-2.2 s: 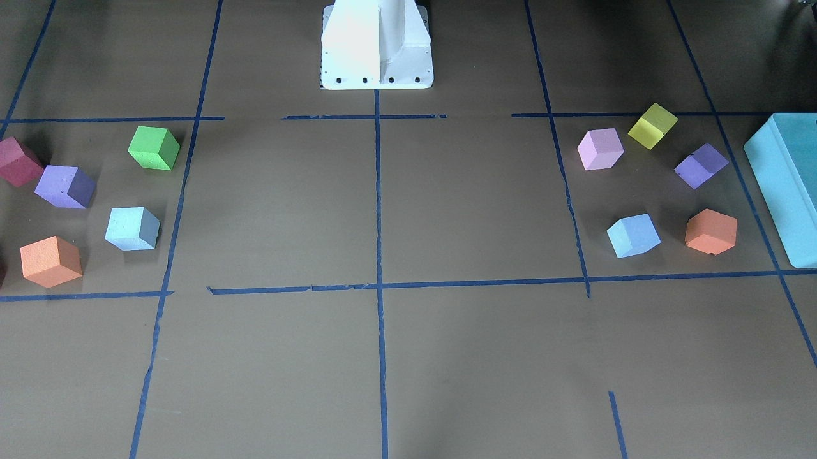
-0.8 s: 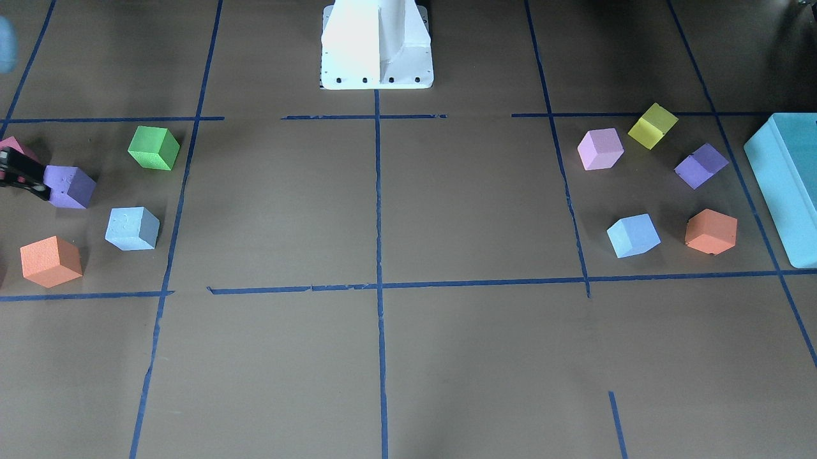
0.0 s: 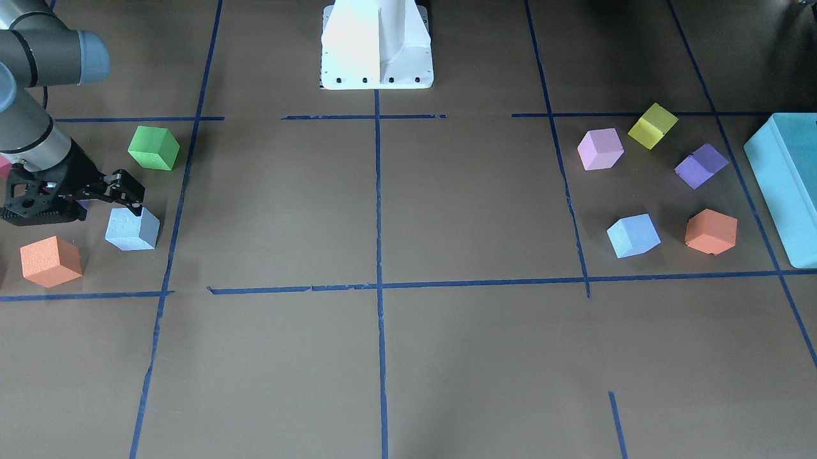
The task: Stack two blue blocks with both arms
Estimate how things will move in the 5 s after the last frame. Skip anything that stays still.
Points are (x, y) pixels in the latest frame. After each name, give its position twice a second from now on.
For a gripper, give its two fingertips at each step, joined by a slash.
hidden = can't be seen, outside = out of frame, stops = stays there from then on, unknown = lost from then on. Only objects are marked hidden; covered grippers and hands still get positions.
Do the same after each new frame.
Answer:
light blue block: (133, 228) (133, 228) (133, 228) (156, 228) (204, 226) (283, 229) (376, 235) (391, 236) stops
robot's right gripper: (140, 213)/(88, 217) (148, 222)/(100, 227) (156, 222)/(109, 228) (157, 225)/(122, 229) (194, 224)/(166, 227) (309, 222)/(281, 220) (395, 234)/(368, 231) (407, 234)/(376, 231) (409, 237)/(364, 235) (384, 235)/(333, 233) (251, 246)/(195, 252)

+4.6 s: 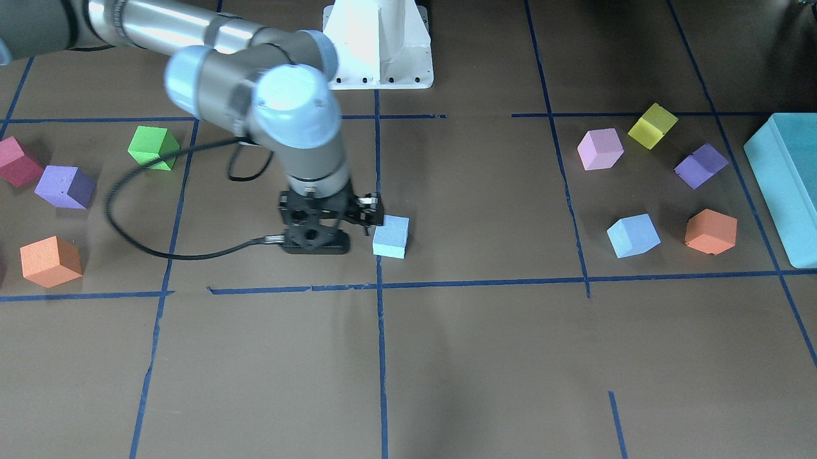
light blue block: (633, 236) (633, 236) (633, 236) (633, 236) (633, 236) (633, 236) (633, 236) (633, 236) (622, 237) (607, 238) (519, 235)
robot's left gripper: outside outside outside outside (775, 190)/(728, 180) (703, 210)/(660, 211) (662, 223)/(621, 226) (654, 230)/(614, 234) (645, 237)/(607, 240) (620, 241)/(594, 241) (529, 244)/(500, 240)
robot's right gripper: (367, 232)/(314, 232) (211, 249)/(153, 257) (15, 228)/outside outside outside stops

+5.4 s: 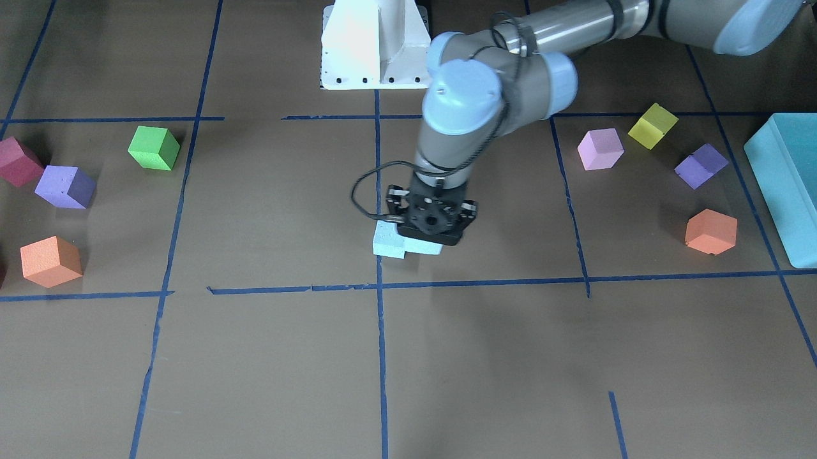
light blue block: (425, 231) (393, 223) stops
robot's left gripper: (436, 240)/(406, 234) (402, 234)/(374, 227) (404, 234)/(376, 228) (413, 235)/(368, 224) (420, 233)/(371, 222) (512, 232)/(459, 220) (716, 233)/(662, 217) outside/(807, 175) outside outside outside

